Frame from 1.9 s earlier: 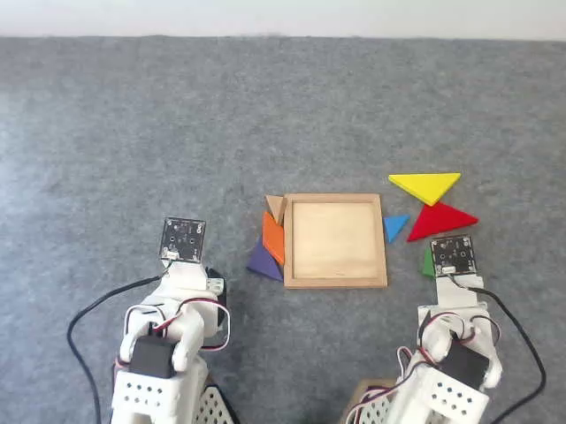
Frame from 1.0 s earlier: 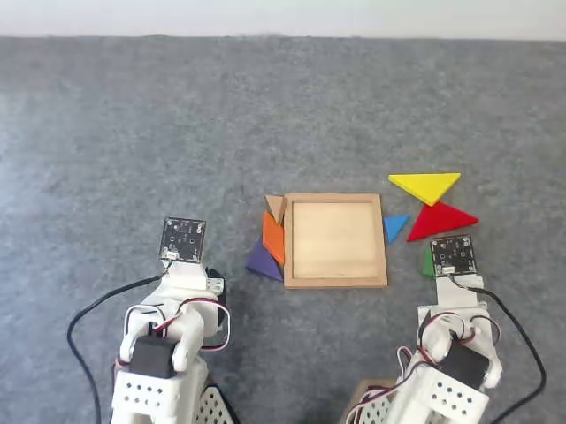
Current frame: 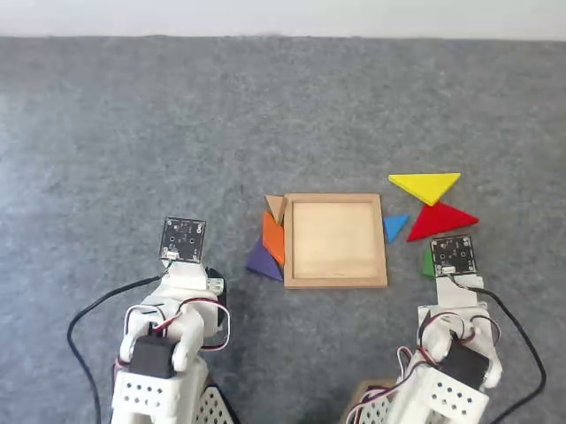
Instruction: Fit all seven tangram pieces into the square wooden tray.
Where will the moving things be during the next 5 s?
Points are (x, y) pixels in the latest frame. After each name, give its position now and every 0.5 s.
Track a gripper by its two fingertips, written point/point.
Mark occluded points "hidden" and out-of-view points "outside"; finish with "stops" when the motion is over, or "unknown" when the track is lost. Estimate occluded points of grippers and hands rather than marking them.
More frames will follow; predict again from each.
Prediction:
large yellow triangle: (427, 185) (427, 185) (427, 185) (427, 185) (427, 185) (427, 185) (427, 185) (427, 185) (427, 185) (425, 192) (425, 200)
right gripper: (440, 298)/(446, 297) (440, 298)/(446, 297) (440, 298)/(446, 297) (440, 298)/(446, 297) (441, 284)/(448, 282) (444, 260)/(451, 259) (420, 220)/(431, 211) (417, 206)/(426, 183) (430, 205)/(436, 174) (435, 211)/(441, 180) (437, 216)/(444, 188)

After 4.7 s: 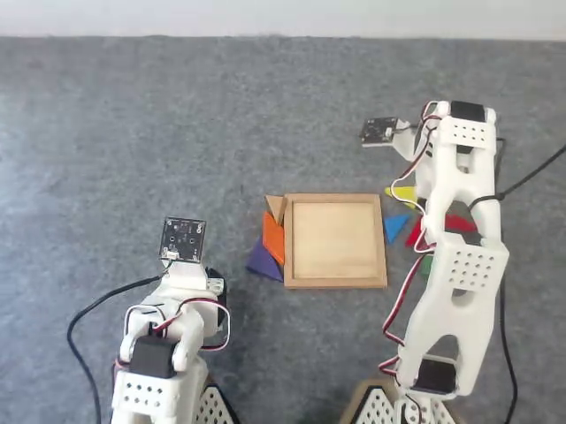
large yellow triangle: (423, 197) (426, 203) (429, 208) hidden hidden hidden hidden hidden hidden (436, 190) (361, 196)
large red triangle: (436, 226) (435, 232) (434, 238) (433, 240) (433, 240) (433, 240) (437, 222) (442, 213) stops
right gripper: (434, 214)/(440, 185) (439, 217)/(446, 191) (445, 220)/(451, 196) (445, 227)/(451, 207) (442, 237)/(449, 221) (439, 247)/(446, 236) (448, 230)/(455, 221) (458, 219)/(466, 211) (461, 210)/(469, 203) (437, 193)/(446, 187) (362, 198)/(371, 194)

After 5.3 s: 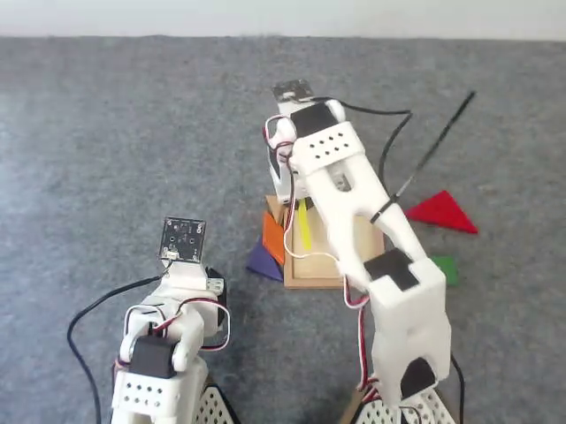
large yellow triangle: (302, 217) (292, 214) (294, 216) (299, 230) (294, 232) (290, 230) (291, 234) (295, 239) (306, 239) stops
right gripper: (301, 221)/(310, 219) (291, 218)/(300, 217) (292, 221)/(302, 220) (296, 236)/(306, 235) (293, 237)/(302, 236) (290, 234)/(300, 231) (290, 237)/(301, 234) (291, 241)/(305, 237) (307, 235)/(322, 232) (320, 235)/(333, 232) (309, 237)/(319, 235)

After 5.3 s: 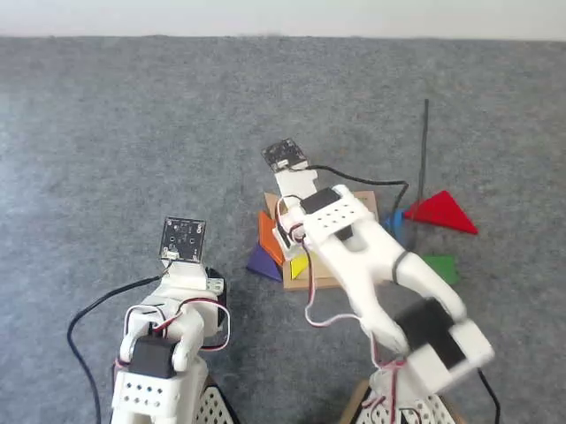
right gripper: (299, 239)/(308, 237) (402, 209)/(410, 207) (423, 210)/(433, 205) (435, 214)/(447, 203) (441, 218)/(453, 195) (452, 219)/(459, 187) (451, 231)/(458, 195) (452, 235)/(458, 200) (449, 231)/(455, 204) (445, 229)/(450, 201) (441, 226)/(445, 197)

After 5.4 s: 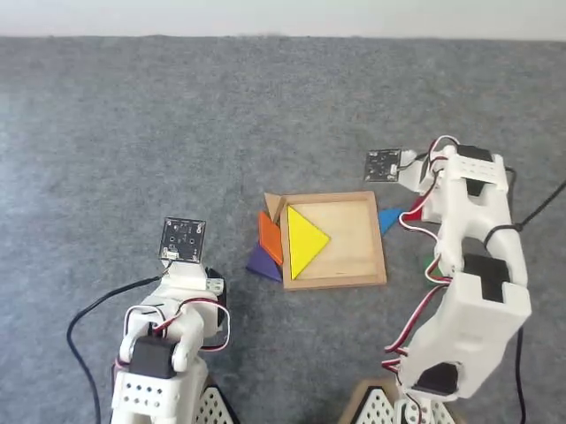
large red triangle: (436, 208) (443, 210) (447, 210) hidden (463, 225) (428, 225) (360, 229) (326, 236) (322, 244) (320, 247) (318, 250)
right gripper: (438, 224)/(441, 194) (450, 227)/(454, 203) (457, 228)/(462, 210) (458, 227)/(462, 215) (455, 227)/(460, 217) (422, 228)/(427, 219) (357, 234)/(359, 224) (326, 243)/(325, 233) (329, 246)/(327, 234) (323, 219)/(322, 206) (317, 193)/(318, 177)

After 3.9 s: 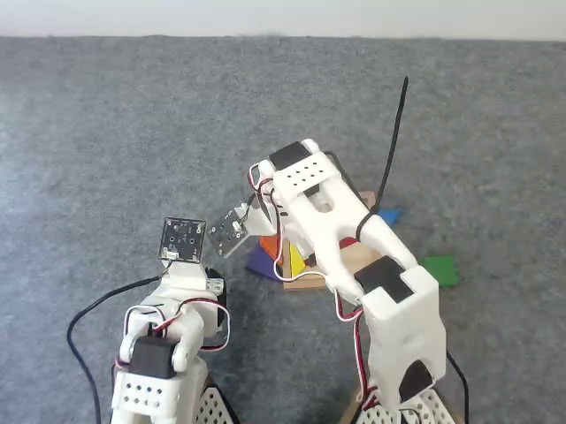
large yellow triangle: (303, 241) (303, 241) (303, 241) (303, 241) (303, 241) (303, 241) (301, 236) (300, 232) stops
large red triangle: (322, 243) (320, 246) (318, 250) (317, 252) (317, 252) (326, 252) hidden hidden hidden (340, 229) (340, 223)
right gripper: (330, 251)/(328, 239) (324, 225)/(323, 211) (318, 199)/(319, 183) (326, 213)/(334, 196) (329, 262)/(340, 246) (324, 277)/(335, 262) (324, 261)/(335, 247) (325, 244)/(335, 231) (325, 229)/(334, 217) (327, 219)/(335, 208) (346, 242)/(355, 231)

